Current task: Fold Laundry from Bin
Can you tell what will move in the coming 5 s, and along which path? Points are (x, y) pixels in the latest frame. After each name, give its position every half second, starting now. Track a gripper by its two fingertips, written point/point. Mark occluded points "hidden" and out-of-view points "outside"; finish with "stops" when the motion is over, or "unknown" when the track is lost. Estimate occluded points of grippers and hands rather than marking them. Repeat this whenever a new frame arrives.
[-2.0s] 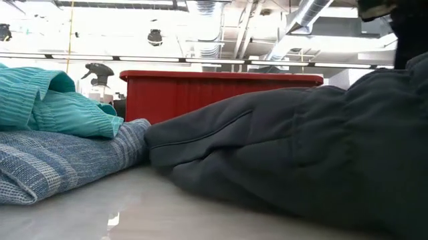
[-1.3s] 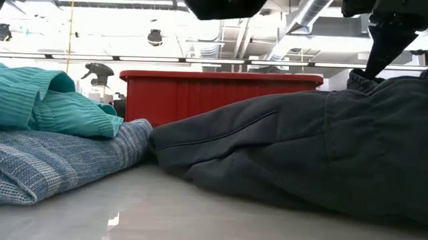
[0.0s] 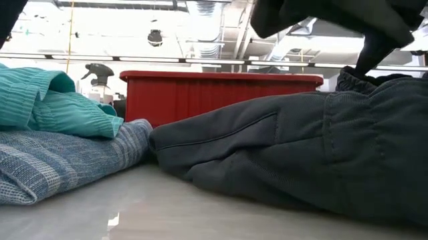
dark gray shorts: (340, 147) (329, 148) (318, 149) (308, 149) (328, 149) (329, 148) (328, 149) (321, 153) (313, 148) (292, 123) (269, 93)
left gripper: (409, 44)/(420, 25) (384, 74)/(388, 60) (359, 104)/(357, 94) (334, 133)/(325, 128) outside outside (399, 109)/(380, 106) (396, 174)/(322, 146) (310, 174)/(287, 163) outside outside
right gripper: (356, 76)/(361, 76) (356, 76)/(361, 76) (356, 76)/(361, 76) (356, 75)/(361, 75) (372, 80)/(377, 80) (364, 81)/(369, 81) (364, 81)/(369, 81) (364, 81)/(369, 81) (363, 81)/(368, 81) (362, 71)/(367, 71) (361, 58)/(367, 58)

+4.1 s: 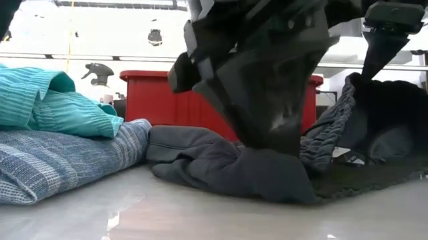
dark gray shorts: (311, 147) (288, 117) (264, 87) (253, 81) (256, 77) (258, 65) (257, 72) (279, 82) (319, 129) (336, 159) (336, 159)
right gripper: (362, 81)/(367, 81) (362, 68)/(367, 68) (361, 55)/(366, 55) (337, 21)/(341, 21) (331, 16)/(336, 16) outside (360, 16)/(365, 16) outside outside outside outside

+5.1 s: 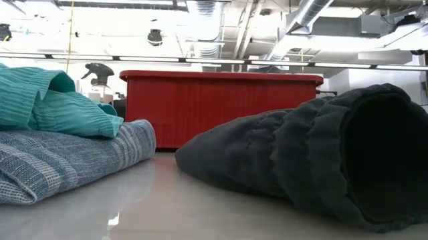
dark gray shorts: (336, 159) (332, 163) (330, 160) (328, 153) (328, 153) (327, 156) (325, 161) (314, 152) (280, 136) (253, 119) (243, 123)
left gripper: outside (383, 187)/(420, 119) (343, 127)/(376, 82) (286, 55)/(315, 40) (264, 96)/(304, 75) (257, 134)/(301, 110) (261, 171)/(304, 144) (256, 146)/(280, 133) (191, 71)/(202, 68) (131, 10)/(142, 9) (103, 17)/(115, 16)
right gripper: outside outside outside outside outside outside outside outside outside (413, 40)/(420, 36) (340, 104)/(346, 100)

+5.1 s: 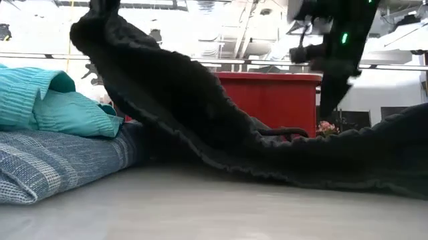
left gripper: (98, 21)/(110, 20) (98, 24)/(110, 22) (98, 26)/(111, 24) (98, 28)/(111, 25) (103, 29)/(116, 26) (106, 29)/(120, 27) (107, 29)/(120, 27) (111, 28)/(124, 25) stops
right gripper: (322, 120)/(328, 116) (332, 132)/(340, 128) (343, 143)/(353, 141) (353, 155)/(365, 153) (396, 128)/(404, 126) (424, 120)/(427, 117) (427, 119)/(427, 115) outside outside outside outside

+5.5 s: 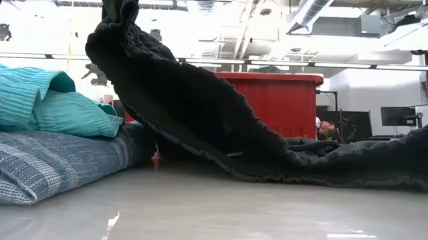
left gripper: (114, 25)/(127, 23) (115, 25)/(127, 23) (114, 26)/(127, 23) (120, 28)/(132, 25) (121, 28)/(133, 25) (122, 29)/(134, 26) (126, 32)/(138, 29) (128, 30)/(140, 27) (130, 29)/(142, 26) stops
right gripper: outside outside outside outside outside outside outside outside (302, 153)/(309, 153) (297, 155)/(304, 154) (287, 136)/(294, 133)

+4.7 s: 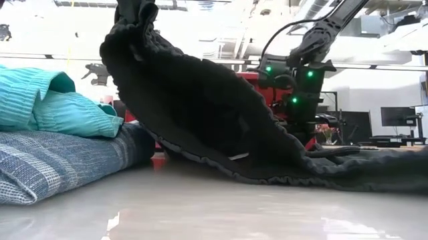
dark gray shorts: (239, 128) (239, 127) (243, 129) (244, 134) (242, 138) (241, 131) stops
left gripper: (131, 28)/(143, 25) (132, 28)/(144, 26) (140, 37)/(151, 34) (138, 42)/(149, 39) (133, 38)/(144, 36) outside outside outside outside outside outside
right gripper: (294, 156)/(301, 155) (285, 119)/(292, 116) (312, 102)/(319, 100) (301, 129)/(312, 128) (250, 159)/(264, 158) (217, 155)/(228, 154) (218, 149)/(229, 148) (222, 144)/(233, 144) (226, 140)/(237, 140) (197, 156)/(210, 156) (191, 161)/(203, 161)

